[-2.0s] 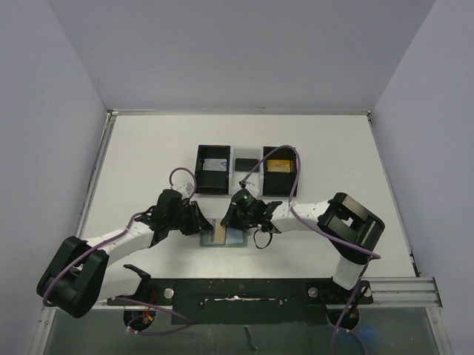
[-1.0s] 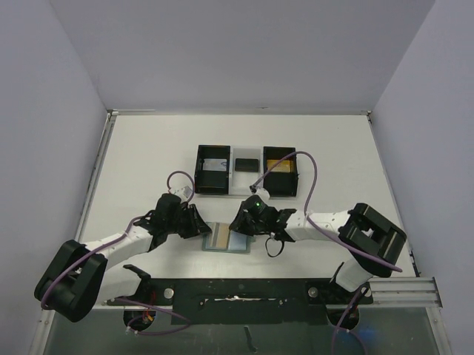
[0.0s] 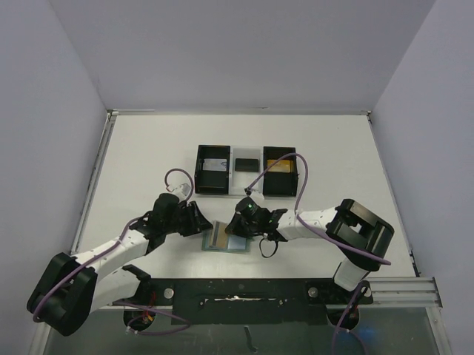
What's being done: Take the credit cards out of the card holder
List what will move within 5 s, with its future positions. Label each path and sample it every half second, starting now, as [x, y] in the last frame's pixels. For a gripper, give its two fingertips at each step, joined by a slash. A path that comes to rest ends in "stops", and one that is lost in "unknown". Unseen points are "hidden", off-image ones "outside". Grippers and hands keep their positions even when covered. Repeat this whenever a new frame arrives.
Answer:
gold credit card: [220, 235] [221, 235] [221, 235] [221, 235] [228, 235] [233, 234] stops
robot's left gripper: [207, 228]/[212, 226] [214, 230]/[219, 229] [213, 229]/[217, 229] [216, 231]/[220, 230] [224, 233]/[228, 232] [224, 225]/[232, 224] [221, 219]/[226, 218] [224, 232]/[229, 231] stops
robot's right gripper: [226, 231]/[226, 231] [226, 231]/[226, 231] [227, 231]/[227, 231] [227, 231]/[227, 231] [237, 220]/[241, 222] [253, 214]/[259, 217] [242, 226]/[244, 227] [239, 235]/[240, 235] [237, 235]/[238, 236] [244, 235]/[246, 236] [236, 235]/[238, 236]

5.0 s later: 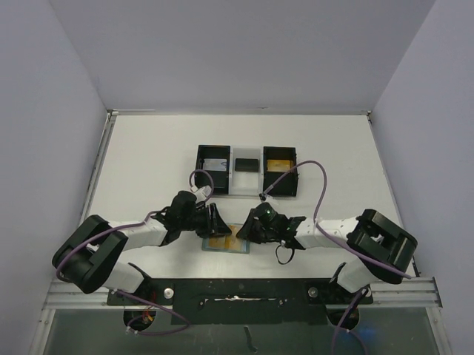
gold credit card: [234, 237] [234, 237] [233, 237] [232, 237] [230, 237] [225, 235] [217, 226] [206, 214] [207, 210] [223, 199] [232, 184]
robot's left gripper: [225, 234]/[231, 232] [223, 231]/[229, 230] [223, 231]/[229, 230] [224, 231]/[228, 230] [226, 238]/[226, 238] [221, 236]/[221, 236] [215, 225]/[215, 225] [204, 214]/[204, 214] [203, 213]/[203, 213] [224, 206]/[224, 206] [230, 185]/[230, 185]
robot's right gripper: [237, 235]/[239, 236] [237, 233]/[241, 234] [238, 234]/[240, 235] [235, 233]/[237, 234] [235, 233]/[237, 234] [236, 232]/[238, 234] [245, 229]/[247, 230] [232, 224]/[235, 224] [230, 230]/[233, 230] [250, 205]/[261, 208] [277, 173]/[288, 177]

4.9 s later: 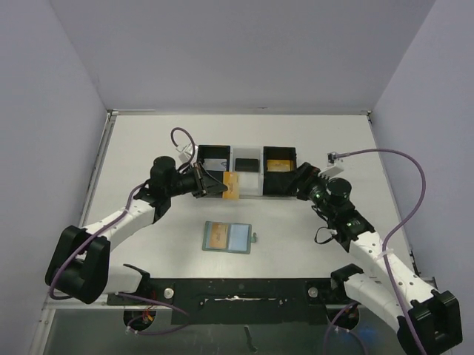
gold credit card: [231, 185] [236, 183] [240, 182] [242, 182] [244, 184] [260, 176] [275, 165] hidden hidden hidden hidden
robot's left gripper: [228, 187]/[228, 187] [233, 184]/[233, 184] [237, 183]/[237, 183] [239, 184]/[239, 184] [239, 186]/[239, 186] [236, 186]/[237, 184] [204, 193]/[217, 189] [195, 210]/[210, 205] [191, 214]/[205, 210] [192, 218]/[206, 214] [197, 217]/[204, 214]
robot's right gripper: [276, 174]/[290, 180] [271, 181]/[280, 185] [266, 183]/[273, 185] [249, 176]/[254, 177] [246, 184]/[246, 184] [256, 182]/[256, 182] [282, 166]/[282, 166] [280, 162]/[280, 162] [280, 162]/[280, 162] [282, 163]/[282, 163] [281, 167]/[282, 166]

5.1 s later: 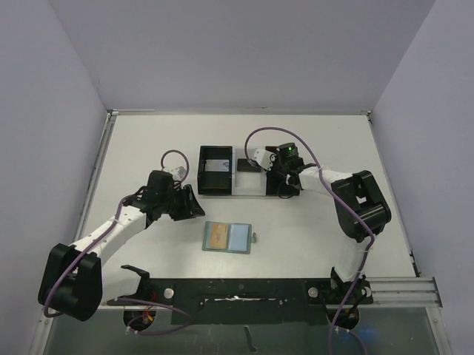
green card holder: [227, 237] [227, 237] [227, 237] [227, 237] [227, 237] [227, 237] [231, 237] [243, 235] stops
gold credit card: [218, 237] [218, 237] [218, 237] [218, 237] [218, 237] [218, 237] [222, 237] [234, 233] stops
robot's left gripper: [198, 215]/[204, 213] [199, 212]/[203, 211] [199, 214]/[204, 212] [194, 216]/[204, 211] [193, 218]/[205, 213] [193, 227]/[204, 222] [207, 236]/[211, 234] [221, 232]/[226, 231] [214, 219]/[223, 217] [229, 228]/[234, 228] [230, 231]/[233, 231]
robot's right gripper: [281, 167]/[281, 166] [282, 169]/[285, 163] [281, 169]/[286, 161] [282, 168]/[289, 159] [283, 169]/[291, 157] [291, 133]/[317, 131] [266, 193]/[280, 199] [255, 219]/[262, 223] [247, 221]/[252, 224] [247, 229]/[251, 231] [243, 229]/[245, 231]

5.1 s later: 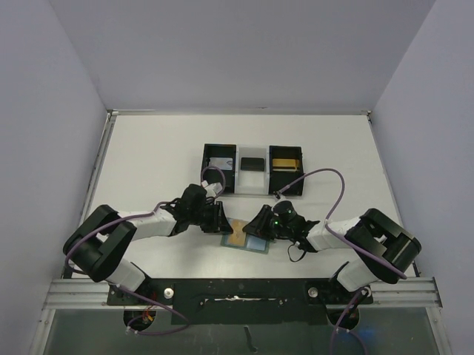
robot's right gripper: [243, 230]/[245, 231] [245, 230]/[245, 230] [246, 230]/[247, 231] [249, 230]/[249, 230] stops

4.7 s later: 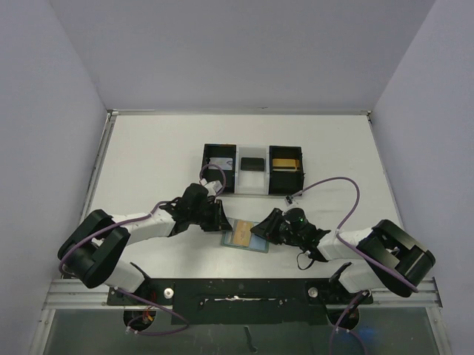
gold credit card: [242, 234] [242, 233] [244, 233] [246, 234] [244, 234] [244, 235] [246, 236] [249, 236] [257, 229] [272, 207] [290, 183]
robot's left gripper: [230, 229]/[232, 229] [235, 226]/[237, 226] [236, 230]/[238, 230] [238, 231]/[239, 231] [238, 231]/[239, 231] [239, 232]/[239, 232] [239, 233]/[239, 233] [239, 233]/[239, 233] [233, 230]/[238, 231] [222, 189]/[236, 196] [188, 189]/[206, 191]
robot's right gripper: [251, 230]/[254, 232] [249, 229]/[251, 231] [248, 230]/[248, 230] [253, 230]/[254, 231] [246, 231]/[248, 232] [248, 234]/[248, 234] [245, 234]/[245, 235] [248, 235]/[248, 235] [254, 229]/[254, 229] [269, 208]/[269, 208] [295, 174]/[295, 174]

